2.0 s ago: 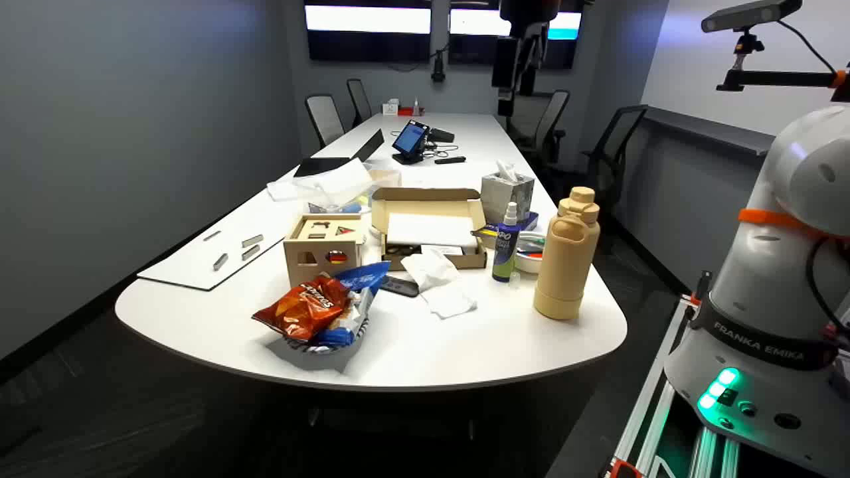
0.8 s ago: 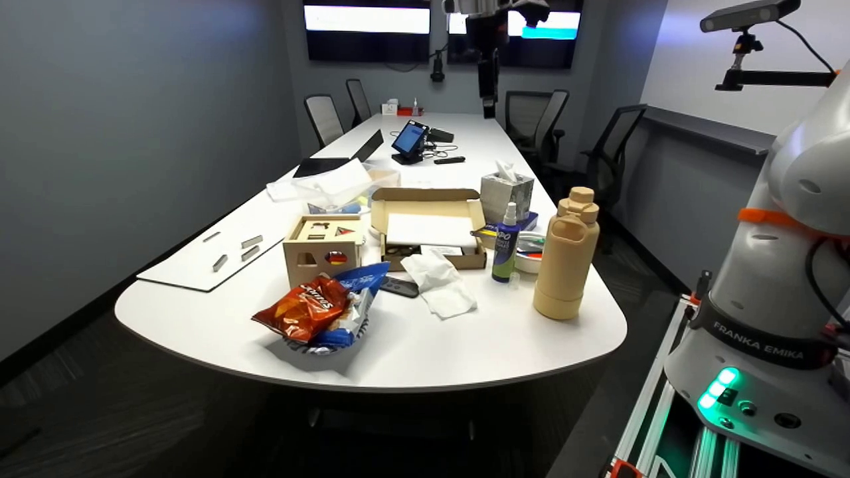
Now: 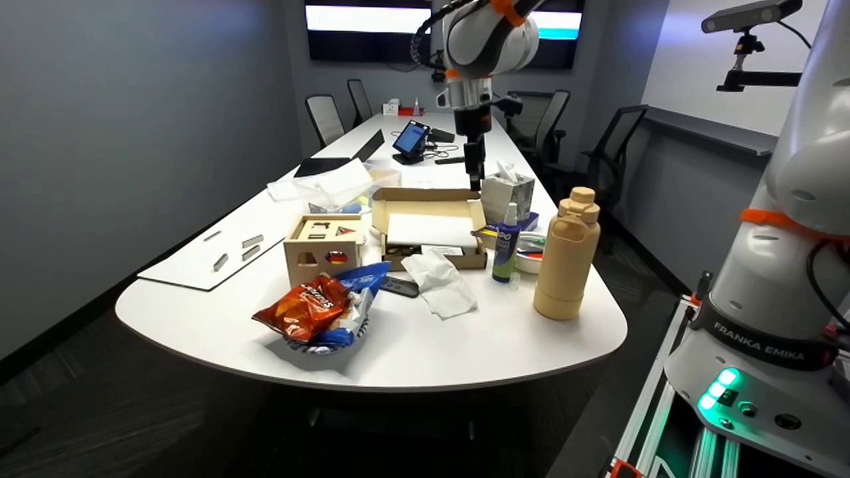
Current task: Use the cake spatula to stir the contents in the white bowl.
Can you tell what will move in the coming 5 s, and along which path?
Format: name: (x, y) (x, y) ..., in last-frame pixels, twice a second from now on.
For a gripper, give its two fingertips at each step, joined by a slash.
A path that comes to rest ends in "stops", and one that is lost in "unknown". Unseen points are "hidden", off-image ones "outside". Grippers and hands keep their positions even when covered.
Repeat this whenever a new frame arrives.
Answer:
gripper: (480, 179)/(477, 190) (483, 200)/(480, 209) (484, 214)/(480, 222) (482, 224)/(478, 231) (484, 231)/(480, 238) (482, 237)/(479, 243) stops

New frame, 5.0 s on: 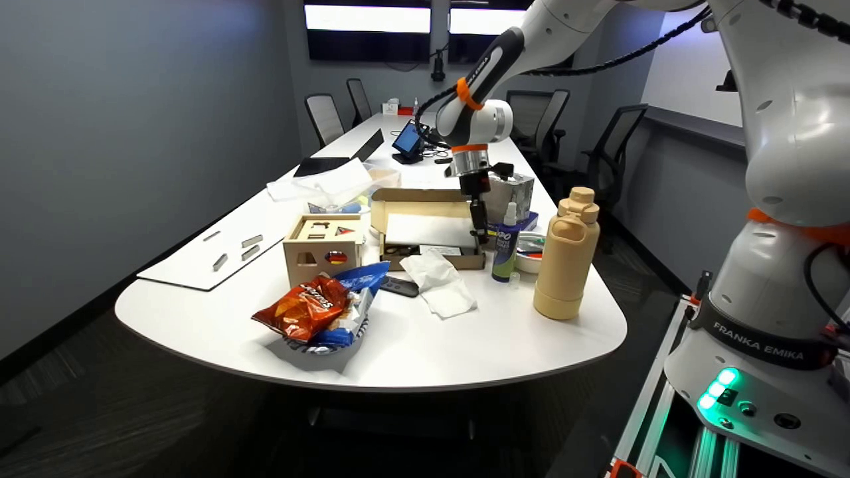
gripper: (486, 241)/(485, 243) (485, 241)/(485, 242) (484, 242)/(484, 242) (477, 229)/(477, 230) (470, 224)/(470, 224) (467, 223)/(467, 223) (474, 219)/(474, 219) (476, 218)/(476, 218) stops

